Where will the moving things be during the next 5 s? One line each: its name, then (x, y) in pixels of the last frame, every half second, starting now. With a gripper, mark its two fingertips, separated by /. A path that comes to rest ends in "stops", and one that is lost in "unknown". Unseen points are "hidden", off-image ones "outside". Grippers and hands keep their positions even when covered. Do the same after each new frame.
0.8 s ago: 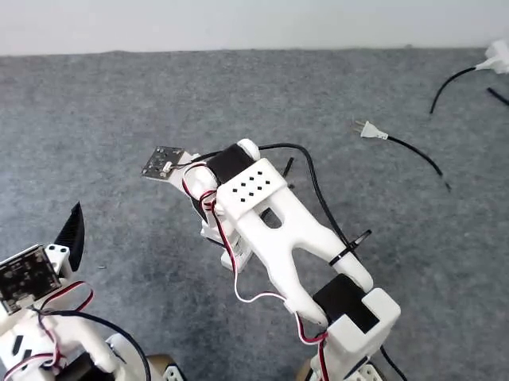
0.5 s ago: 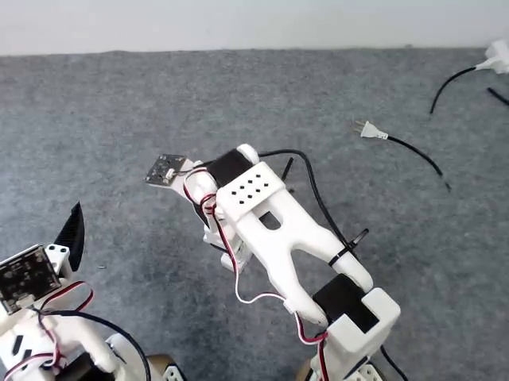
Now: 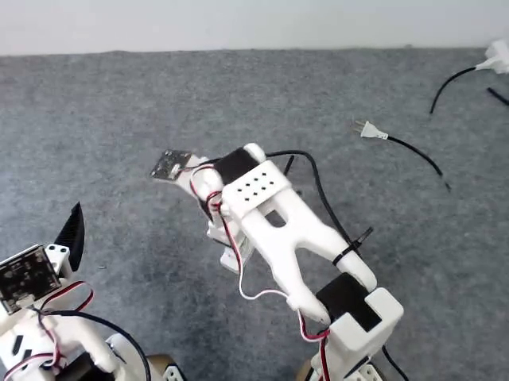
white power socket with black cord: (239, 251) (239, 251) (239, 251) (239, 251) (239, 251) (239, 251) (239, 251) (238, 252) (238, 252) (237, 252) (206, 229)
left gripper: (79, 202)/(0, 232) (84, 201)/(0, 228) (85, 201)/(0, 228) (85, 202)/(0, 228) (85, 202)/(0, 228) (85, 202)/(0, 228) (86, 203)/(0, 228) (86, 203)/(0, 228) (86, 203)/(0, 228) (87, 204)/(0, 228) (107, 199)/(6, 217)
right gripper: (244, 238)/(257, 233) (246, 234)/(258, 229) (245, 236)/(257, 231) (245, 236)/(258, 231) (247, 233)/(260, 229) (246, 235)/(259, 231) (241, 240)/(254, 235) (240, 245)/(253, 239) (241, 250)/(255, 240) (239, 250)/(258, 235) (212, 202)/(237, 175)

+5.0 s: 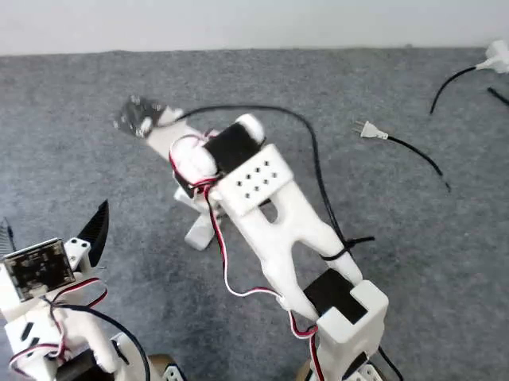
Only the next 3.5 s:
white power socket with black cord: (206, 229) (210, 231) (215, 233) stops
left gripper: (107, 199)/(6, 217) (158, 232)/(71, 223) (208, 265)/(136, 228) (225, 290)/(170, 238) (231, 301)/(183, 244) (231, 305)/(185, 247) stops
right gripper: (212, 202)/(237, 175) (261, 187)/(292, 165) (309, 171)/(346, 154) (315, 222)/(339, 211) (325, 257)/(343, 240) (331, 269)/(345, 256) (329, 274)/(340, 268) (329, 274)/(340, 268)

